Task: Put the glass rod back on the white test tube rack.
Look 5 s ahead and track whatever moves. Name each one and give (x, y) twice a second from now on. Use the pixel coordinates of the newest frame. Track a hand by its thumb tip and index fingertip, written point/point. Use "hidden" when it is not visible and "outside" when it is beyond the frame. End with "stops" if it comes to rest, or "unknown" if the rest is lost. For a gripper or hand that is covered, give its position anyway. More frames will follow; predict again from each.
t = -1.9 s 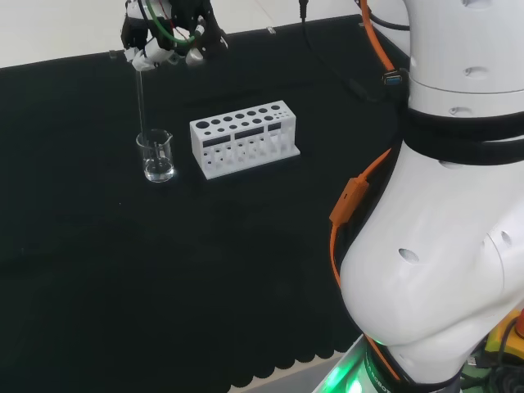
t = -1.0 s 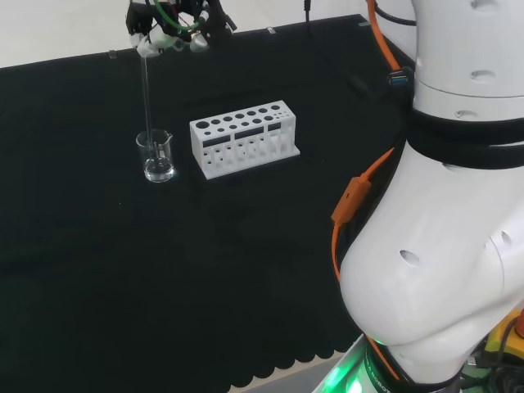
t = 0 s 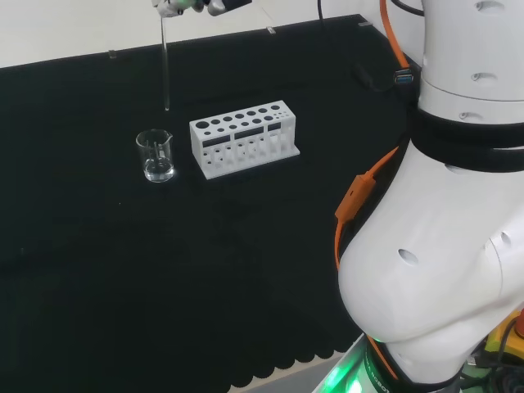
glass rod: (165, 58) (180, 48) (198, 34) (215, 23) (232, 21) (245, 22) (257, 27) (264, 33) (266, 42) stops
five-fingered robot hand: (165, 12)/(158, 2) (178, 5)/(172, 0) outside outside outside outside outside outside (272, 0)/(267, 0) stops

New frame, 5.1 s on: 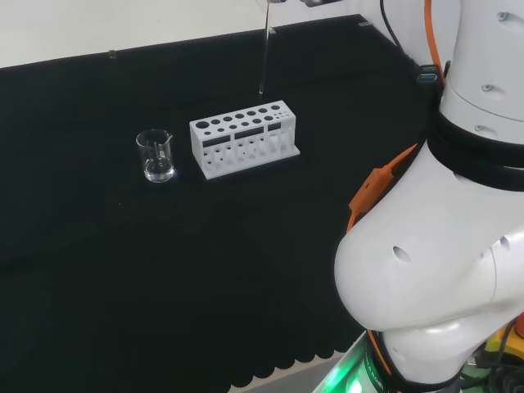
glass rod: (266, 41) (263, 52) (262, 58) (264, 59) (267, 59) (267, 65) (267, 72) (264, 79) (261, 87) (260, 93) (261, 96)
five-fingered robot hand: (272, 0)/(267, 0) (269, 9)/(264, 0) (269, 16)/(264, 6) (271, 17)/(266, 7) (272, 17)/(268, 6) (272, 22)/(267, 11) (271, 30)/(267, 18) (268, 37)/(263, 26) (263, 45)/(258, 35) (261, 51)/(255, 40) (262, 55)/(256, 43)

